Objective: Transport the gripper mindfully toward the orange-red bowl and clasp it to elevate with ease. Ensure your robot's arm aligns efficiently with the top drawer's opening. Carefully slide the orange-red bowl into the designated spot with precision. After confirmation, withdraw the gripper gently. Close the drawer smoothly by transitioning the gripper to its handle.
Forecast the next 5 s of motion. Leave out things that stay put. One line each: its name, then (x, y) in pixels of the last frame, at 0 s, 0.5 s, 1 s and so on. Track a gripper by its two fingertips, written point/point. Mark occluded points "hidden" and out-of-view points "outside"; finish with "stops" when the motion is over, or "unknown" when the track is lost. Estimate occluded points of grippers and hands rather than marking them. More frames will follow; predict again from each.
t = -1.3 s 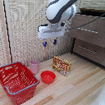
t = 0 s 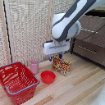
orange-red bowl: (48, 77) (48, 77) (48, 77) (48, 77) (48, 77) (47, 77) (48, 71) (49, 63) (50, 54) (50, 41) (52, 28)
yellow and red food box: (62, 66) (62, 66) (63, 66) (64, 66) (65, 66) stops
white gripper with blue fingertips: (51, 61)/(61, 59) (50, 67)/(61, 66) (49, 74)/(60, 72) (48, 80)/(60, 79) (49, 80)/(59, 79) (52, 79)/(56, 79) (54, 72)/(56, 72) (55, 63)/(57, 64) (56, 53)/(58, 54) (57, 41)/(59, 41) (58, 29)/(61, 29)

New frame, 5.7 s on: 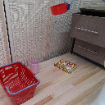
orange-red bowl: (59, 9) (68, 2) (76, 0) (84, 0) (91, 4) (91, 13) hidden hidden hidden hidden hidden
white gripper with blue fingertips: (67, 10)/(69, 10) (76, 2)/(78, 2) outside outside (98, 3)/(100, 3) (96, 5)/(102, 5) (93, 3)/(103, 5) (90, 2)/(103, 4) (87, 2)/(101, 3) (88, 1)/(103, 0) (89, 2)/(103, 0)

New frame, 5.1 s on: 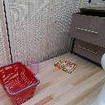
white gripper with blue fingertips: (90, 3)/(103, 0) (88, 9)/(103, 5) (87, 14)/(101, 8) (85, 17)/(98, 10) (84, 21)/(96, 12) (83, 24)/(95, 14) (82, 28)/(93, 17) (81, 33)/(91, 21) (83, 36)/(91, 24) (85, 38)/(92, 26) (85, 38)/(92, 26)

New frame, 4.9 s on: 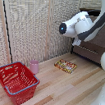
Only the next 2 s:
brown drawer with metal handle: (90, 29) (90, 29) (91, 27) (93, 26) (95, 24)
white gripper with blue fingertips: (85, 39)/(92, 27) (86, 36)/(92, 24) (87, 34)/(93, 22) (91, 32)/(96, 20) (93, 30)/(99, 19)

